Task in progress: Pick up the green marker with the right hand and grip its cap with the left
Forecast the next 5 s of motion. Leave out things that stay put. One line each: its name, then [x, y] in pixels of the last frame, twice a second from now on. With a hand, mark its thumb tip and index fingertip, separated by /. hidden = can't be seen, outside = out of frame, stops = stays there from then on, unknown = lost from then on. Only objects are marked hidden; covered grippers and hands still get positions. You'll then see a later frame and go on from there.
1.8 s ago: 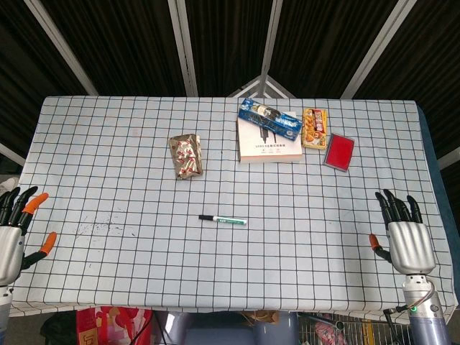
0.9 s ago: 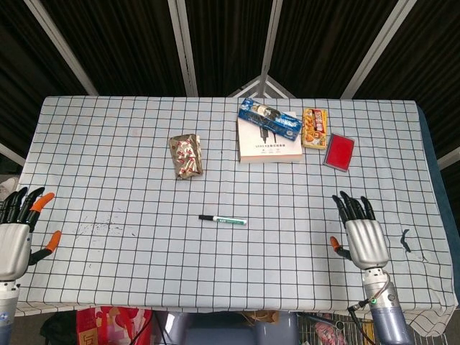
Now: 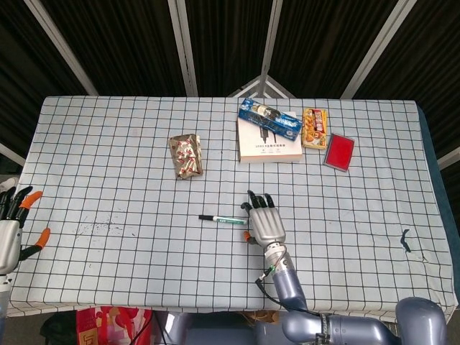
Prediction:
green and white marker: [226, 220] [226, 220] [226, 220] [226, 220] [226, 220] [226, 220] [226, 221] [225, 221] [223, 218] [218, 221] [213, 218]
black marker cap: [206, 217] [206, 217] [206, 217] [206, 217] [206, 217] [206, 217] [206, 216] [205, 216] [200, 214] [192, 218] [188, 216]
left robot hand: [47, 230]/[41, 193] [49, 228]/[42, 192] [49, 228]/[42, 192] [47, 228]/[41, 193] [46, 229]/[39, 193] [46, 229]/[39, 193] [47, 229]/[42, 193] [50, 229]/[45, 194] [52, 227]/[47, 191] [96, 224]/[96, 193] [143, 224]/[147, 200]
right robot hand: [246, 233]/[243, 207] [239, 231]/[237, 214] [235, 230]/[234, 217] [232, 229]/[232, 217] [231, 227]/[231, 217] [231, 226]/[232, 217] [233, 226]/[233, 218] [230, 226]/[232, 218] [226, 225]/[228, 216] [224, 226]/[224, 216] [221, 224]/[221, 215]

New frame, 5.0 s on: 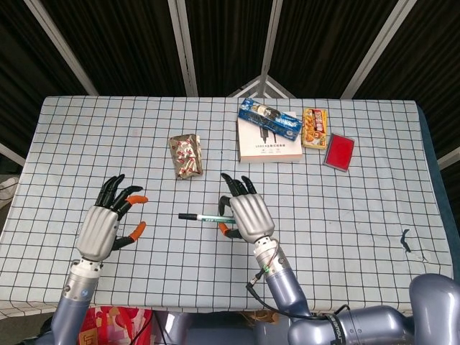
left robot hand: [143, 224]/[147, 200] [160, 224]/[165, 197] [167, 228]/[174, 203] [177, 225]/[183, 204] [183, 223]/[188, 206] [187, 222]/[190, 209] [189, 221]/[190, 210] [188, 219]/[190, 211] stops

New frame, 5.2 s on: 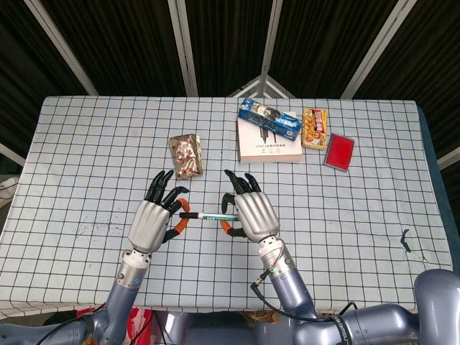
green and white marker: [216, 216] [217, 217] [218, 217] [218, 217] [218, 218] [220, 218] [226, 218] [236, 221] [242, 229] [237, 229] [234, 229]
black marker cap: [189, 215] [190, 216] [191, 215] [192, 215] [191, 216] [188, 216] [182, 217] [164, 215] [161, 216] [180, 221] [183, 214]
left robot hand: [186, 218]/[188, 211] [186, 219]/[190, 207] [188, 219]/[190, 210] [189, 219]/[191, 212] [189, 220]/[191, 212] [186, 219]/[188, 212] [180, 220]/[182, 212] [163, 219]/[164, 211] [160, 220]/[161, 212] [180, 224]/[180, 217] [179, 226]/[183, 199]
right robot hand: [223, 221]/[224, 213] [224, 221]/[226, 213] [224, 221]/[226, 213] [225, 222]/[226, 214] [224, 222]/[226, 214] [226, 222]/[227, 214] [231, 222]/[233, 214] [241, 226]/[242, 218] [247, 232]/[247, 225] [242, 233]/[243, 225] [239, 234]/[240, 226]

